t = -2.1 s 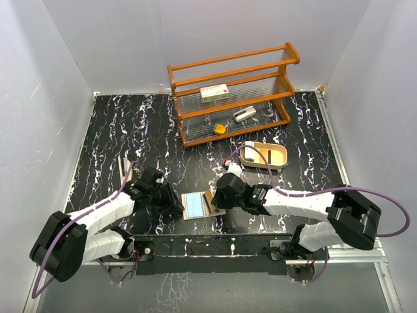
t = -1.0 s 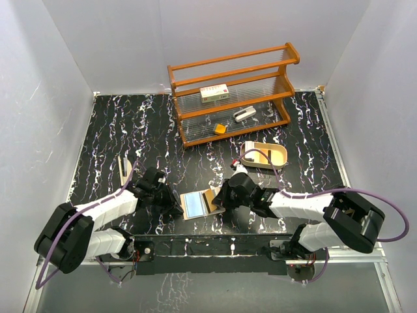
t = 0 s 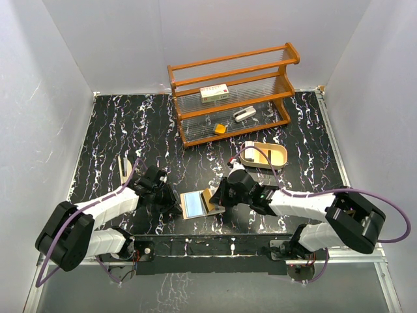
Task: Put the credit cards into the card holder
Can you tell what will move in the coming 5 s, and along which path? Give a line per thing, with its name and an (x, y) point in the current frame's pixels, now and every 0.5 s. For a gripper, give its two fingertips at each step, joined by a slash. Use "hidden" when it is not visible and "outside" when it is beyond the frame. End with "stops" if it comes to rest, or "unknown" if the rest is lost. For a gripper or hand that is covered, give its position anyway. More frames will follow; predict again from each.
robot's left gripper: (180, 210)/(181, 209) (180, 210)/(181, 209) (177, 207)/(179, 206) (177, 204)/(179, 203) (180, 205)/(182, 204) (181, 206)/(183, 204) (182, 206)/(184, 205) (183, 206)/(185, 205) (184, 205)/(186, 204) (185, 204)/(188, 202) (183, 202)/(186, 200)
robot's right gripper: (210, 200)/(211, 200) (208, 200)/(210, 201) (207, 200)/(209, 200) (207, 200)/(208, 200) (207, 199)/(209, 200) (208, 199)/(209, 199) (207, 199)/(209, 199) (204, 196)/(212, 197) (200, 195)/(211, 196) (196, 197)/(205, 197) (196, 197)/(207, 197)

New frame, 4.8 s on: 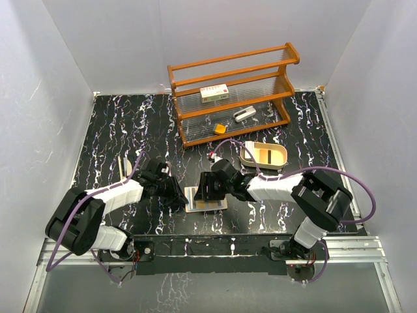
robot's left gripper: (184, 203)/(187, 201) (183, 200)/(186, 199) (183, 200)/(187, 199) (181, 197)/(189, 194) (177, 191)/(195, 184) stops
robot's right gripper: (195, 198)/(204, 198) (197, 196)/(209, 196) (194, 195)/(203, 195) (196, 191)/(210, 190) (224, 161)/(242, 162) (242, 148)/(262, 151) (240, 149)/(259, 152) (237, 151)/(255, 153) (238, 149)/(254, 151) (241, 148)/(252, 149) (248, 148)/(250, 148)

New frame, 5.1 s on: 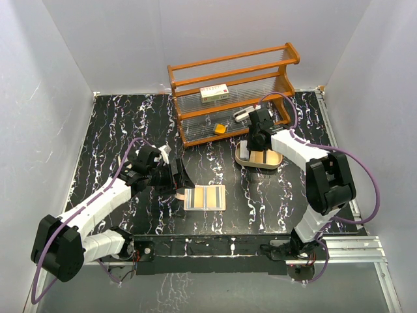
gold credit card with black stripe: (259, 156) (248, 156) (237, 156) (217, 159) (207, 158) (205, 161) (201, 177) (199, 189) (199, 196) (199, 199) (199, 201)
robot's left gripper: (176, 192)/(194, 186) (176, 192)/(194, 186) (181, 188)/(196, 180) (194, 169)/(200, 163) (199, 161)/(201, 156) (200, 159)/(200, 158) (197, 171)/(197, 171) (196, 188)/(197, 187) (198, 192)/(198, 191) (196, 196)/(197, 195) (195, 198)/(196, 197)
robot's right gripper: (249, 148)/(251, 149) (254, 149)/(256, 149) (247, 147)/(249, 147) (221, 158)/(222, 158) (212, 157)/(212, 157) (209, 160)/(210, 162) (216, 167)/(222, 170) (222, 182)/(228, 184) (223, 194)/(229, 195) (221, 194)/(224, 194) (221, 194)/(224, 194)

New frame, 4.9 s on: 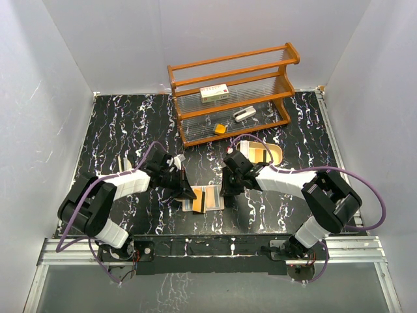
robot's left gripper: (195, 198)/(196, 197) (194, 197)/(195, 196) (194, 196)/(195, 196) (194, 197)/(194, 197) (195, 196)/(196, 196) (197, 194)/(198, 194) (196, 195)/(201, 192) (192, 194)/(199, 190) (195, 195)/(203, 190) (201, 197)/(208, 193) (188, 193)/(197, 188)

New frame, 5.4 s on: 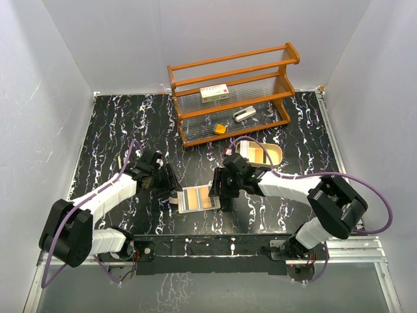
beige card holder with clear pockets: (198, 198) (198, 199) (202, 199) (204, 199) (205, 198) (206, 199) (206, 199) (207, 198) (209, 198) (211, 198) (214, 198)
gold credit card with black stripe: (207, 198) (207, 198) (210, 198) (213, 197) (214, 197) (214, 197) (215, 198) (216, 197) (217, 196) (219, 196) (222, 196)
gold credit card with black stripe: (191, 199) (190, 200) (194, 200) (196, 200) (197, 200) (198, 200) (198, 200) (200, 200) (201, 199) (203, 199) (206, 199)
robot's left gripper: (171, 194)/(181, 189) (172, 201)/(180, 197) (178, 200)/(183, 197) (181, 200)/(182, 199) (182, 200)/(183, 199) (182, 200)/(183, 199) (183, 200)/(183, 199) (183, 201)/(183, 200) (187, 197)/(189, 196) (191, 198)/(195, 194) (193, 197)/(196, 195)
robot's right gripper: (209, 195)/(220, 196) (206, 195)/(217, 196) (205, 187)/(217, 187) (206, 191)/(219, 191) (209, 191)/(223, 190) (206, 193)/(220, 193) (199, 192)/(211, 192) (207, 192)/(220, 191) (210, 194)/(217, 194) (208, 194)/(215, 194) (208, 196)/(214, 196)

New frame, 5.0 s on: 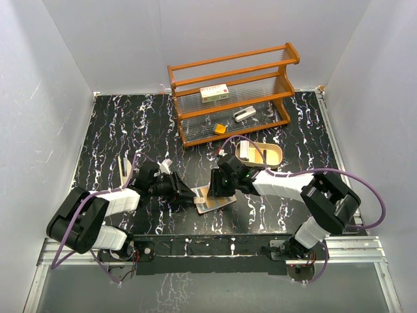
robot's left gripper: (193, 197)/(196, 195) (194, 197)/(196, 194) (194, 198)/(197, 195) (187, 203)/(193, 198) (186, 208)/(193, 202) (191, 205)/(193, 203) (192, 197)/(193, 196) stops
robot's right gripper: (208, 195)/(214, 195) (198, 199)/(204, 199) (195, 200)/(201, 199) (195, 203)/(202, 203) (196, 201)/(203, 200) (202, 195)/(213, 194) (197, 193)/(213, 190) (199, 194)/(211, 192) (198, 197)/(211, 194) (203, 197)/(216, 193) (206, 194)/(221, 190)

